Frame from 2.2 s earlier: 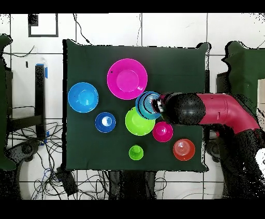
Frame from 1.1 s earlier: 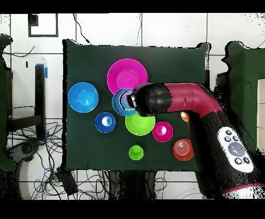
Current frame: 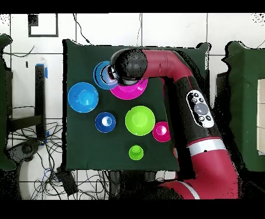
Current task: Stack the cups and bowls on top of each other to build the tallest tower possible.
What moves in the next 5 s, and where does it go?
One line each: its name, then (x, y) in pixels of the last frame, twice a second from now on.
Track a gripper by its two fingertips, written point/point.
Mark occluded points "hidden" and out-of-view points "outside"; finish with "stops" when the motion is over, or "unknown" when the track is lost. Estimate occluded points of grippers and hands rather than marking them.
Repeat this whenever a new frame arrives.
translucent blue bowl: (107, 75) (114, 68) (120, 61) (125, 60) (131, 61) (135, 64) (136, 69) (130, 75) (128, 80) stops
gripper: (121, 72)/(121, 72) (127, 65)/(127, 65) (134, 61)/(134, 61) (139, 59)/(139, 59) (144, 60)/(144, 60) (149, 64)/(149, 64) (148, 68)/(148, 68) (141, 74)/(141, 74) (133, 79)/(141, 78) (133, 78)/(141, 77) (136, 75)/(144, 74)

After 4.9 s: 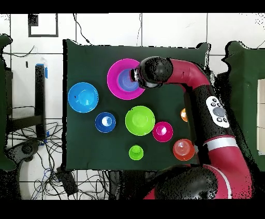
gripper: (135, 76)/(143, 75) (141, 73)/(149, 72) (147, 74)/(156, 73) (153, 71)/(162, 70) (164, 65)/(174, 64) (169, 63)/(179, 62) (175, 70)/(185, 69) (177, 79)/(186, 78) (173, 84)/(182, 83) (170, 84)/(179, 84) (170, 86)/(179, 86)

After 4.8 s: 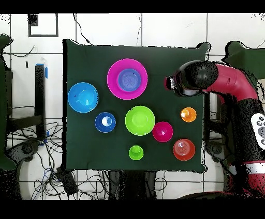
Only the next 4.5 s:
gripper: (169, 86)/(178, 85) (172, 87)/(180, 87) (175, 95)/(183, 94) (173, 100)/(181, 100) (170, 102)/(177, 102) (165, 103)/(173, 103) (174, 102)/(182, 102) (193, 105)/(201, 106) (203, 109)/(211, 110) (200, 119)/(208, 120)

